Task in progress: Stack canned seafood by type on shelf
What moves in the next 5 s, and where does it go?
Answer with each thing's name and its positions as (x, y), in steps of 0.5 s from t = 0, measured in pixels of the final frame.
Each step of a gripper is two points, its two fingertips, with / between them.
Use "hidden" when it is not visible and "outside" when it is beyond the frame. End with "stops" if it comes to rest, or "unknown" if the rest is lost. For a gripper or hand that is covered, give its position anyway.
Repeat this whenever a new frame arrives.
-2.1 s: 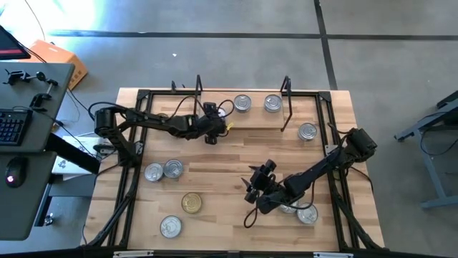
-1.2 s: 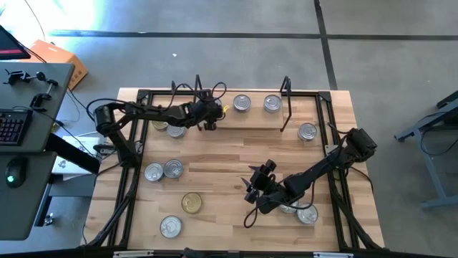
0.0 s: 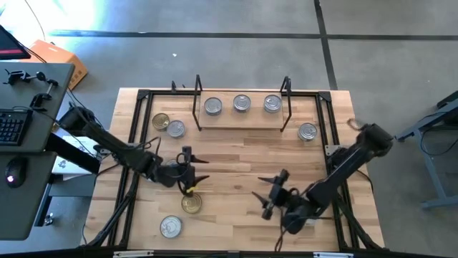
silver can: (307, 132) (307, 132) (298, 139) (282, 151) (267, 163) (258, 168) (253, 169) (247, 171) (242, 171) (244, 169) (246, 166)
robot's left gripper: (209, 162)/(210, 175) (209, 162)/(210, 175) (210, 162)/(211, 175) (210, 162)/(211, 174) (209, 166)/(210, 179) (218, 186)/(215, 198) (246, 177)/(245, 185) (230, 154)/(230, 161) (237, 176)/(236, 183) (219, 149)/(219, 155) (246, 172)/(245, 179)
robot's right gripper: (252, 190)/(258, 177) (290, 164)/(300, 157) (310, 141)/(311, 140) (304, 135)/(304, 135) (263, 161)/(263, 161) (259, 159)/(259, 159) (264, 167)/(264, 167) (252, 183)/(252, 183) (253, 169)/(253, 169) (251, 192)/(251, 192) (260, 176)/(260, 176)

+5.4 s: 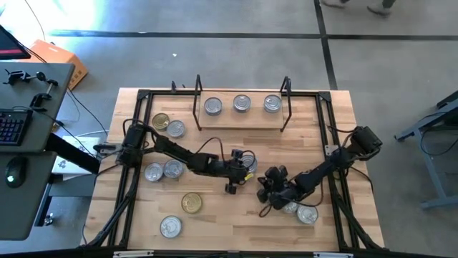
silver can: (248, 163) (243, 168) (239, 173) (239, 175) (241, 173) (242, 174) (241, 176) (240, 179) (239, 172) (242, 148) (242, 118)
robot's left gripper: (247, 171)/(246, 176) (240, 180)/(240, 180) (239, 181)/(239, 181) (238, 187)/(238, 187) (243, 179)/(241, 185) (239, 185)/(239, 185) (240, 187)/(240, 187) (240, 189)/(240, 189) (228, 172)/(227, 173) (209, 168)/(209, 168) (204, 170)/(204, 170)
robot's right gripper: (258, 179)/(258, 179) (254, 187)/(254, 187) (247, 193)/(247, 181) (247, 184)/(248, 173) (250, 196)/(253, 184) (245, 202)/(246, 190) (243, 191)/(243, 181) (242, 189)/(242, 182) (243, 188)/(244, 183) (238, 151)/(239, 146) (241, 126)/(242, 120)

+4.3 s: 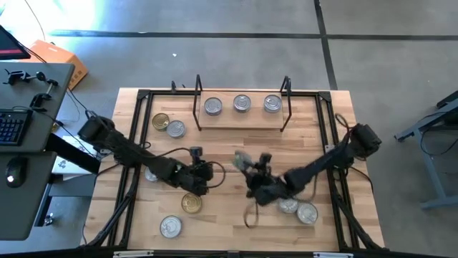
silver can: (242, 161) (242, 130) (242, 117) stops
silver can: (154, 172) (154, 172) (154, 172) (154, 172) hidden hidden hidden hidden hidden (177, 192) (177, 192)
silver can: (173, 169) (173, 169) (173, 169) (173, 169) (173, 169) (173, 169) (175, 169) (181, 168) stops
robot's left gripper: (212, 164)/(213, 165) (205, 169)/(205, 170) (204, 172)/(204, 173) (203, 175)/(203, 176) (209, 181)/(209, 182) (185, 173)/(185, 173) (160, 171)/(160, 171) (190, 187)/(190, 187) (188, 183)/(188, 183) (201, 171)/(201, 171) (202, 170)/(202, 170)
robot's right gripper: (242, 167)/(244, 162) (240, 130)/(241, 125) (238, 128)/(240, 118) (231, 150)/(235, 139) (230, 196)/(231, 184) (226, 188)/(228, 176) (226, 191)/(229, 179) (226, 190)/(228, 178) (230, 191)/(232, 180) (288, 216)/(292, 206) (298, 218)/(301, 213)

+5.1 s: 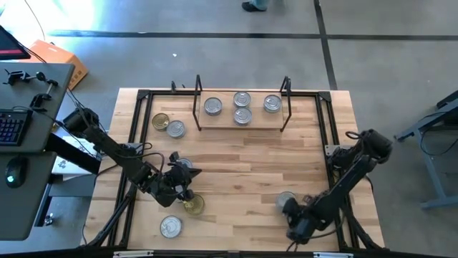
silver can: (286, 201) (286, 199) (286, 199) (283, 194) (278, 186) (257, 183) (237, 182) stops
robot's left gripper: (202, 170)/(202, 170) (203, 171)/(203, 171) (203, 171)/(203, 171) (204, 170)/(204, 170) (218, 186)/(218, 186) (227, 183)/(227, 187) (229, 188)/(227, 196) (230, 185)/(227, 194) (229, 185)/(226, 194) (231, 188)/(229, 193) (236, 189)/(235, 192)
robot's right gripper: (293, 223)/(295, 219) (260, 215)/(260, 211) (281, 212)/(282, 208) (282, 209)/(281, 203) (277, 196)/(277, 196) (257, 186)/(257, 186) (234, 189)/(234, 189) (229, 190)/(229, 190) (229, 189)/(229, 189) (245, 202)/(245, 202) (255, 213)/(255, 212)

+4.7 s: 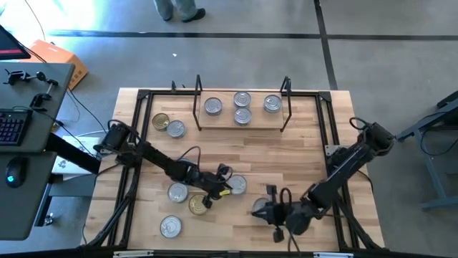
silver can: (236, 184) (238, 183) (240, 182) (241, 180) (242, 178) (241, 173) (241, 169) (244, 170) (257, 144) (270, 118) (273, 118)
robot's left gripper: (232, 189)/(231, 192) (238, 189)/(236, 194) (238, 190)/(238, 191) (238, 184)/(238, 184) (239, 188)/(237, 191) (239, 184)/(239, 184) (241, 176)/(241, 176) (243, 177)/(243, 177) (222, 164)/(222, 164) (225, 175)/(225, 175) (224, 177)/(224, 177)
robot's right gripper: (252, 213)/(252, 213) (255, 212)/(255, 208) (253, 211)/(253, 204) (246, 200)/(246, 188) (248, 190)/(249, 176) (246, 178)/(248, 164) (249, 191)/(247, 178) (242, 181)/(242, 169) (250, 166)/(252, 161) (261, 123)/(264, 119) (267, 125)/(268, 120)

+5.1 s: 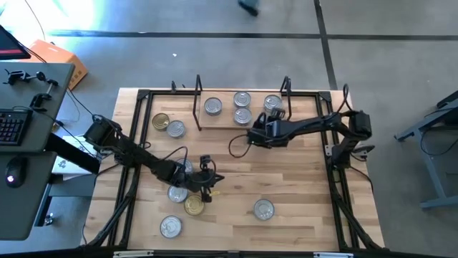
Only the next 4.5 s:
silver can: (263, 209) (263, 209) (263, 209) (263, 209) (263, 209) (263, 209) (263, 209) (263, 209) (238, 176) (233, 168)
robot's left gripper: (224, 177)/(224, 177) (225, 177)/(225, 177) (225, 178)/(225, 178) (225, 178)/(225, 178) (225, 178)/(225, 178) (225, 179)/(225, 179) (224, 181)/(224, 181) (226, 183)/(226, 183) (228, 187)/(228, 187) (221, 160)/(221, 160)
robot's right gripper: (269, 124)/(271, 120) (271, 122)/(275, 114) (271, 124)/(275, 114) (270, 125)/(274, 116) (268, 124)/(274, 115) (260, 131)/(267, 122) (253, 185)/(258, 173) (270, 225)/(274, 213) (254, 187)/(260, 177) (246, 185)/(252, 176)

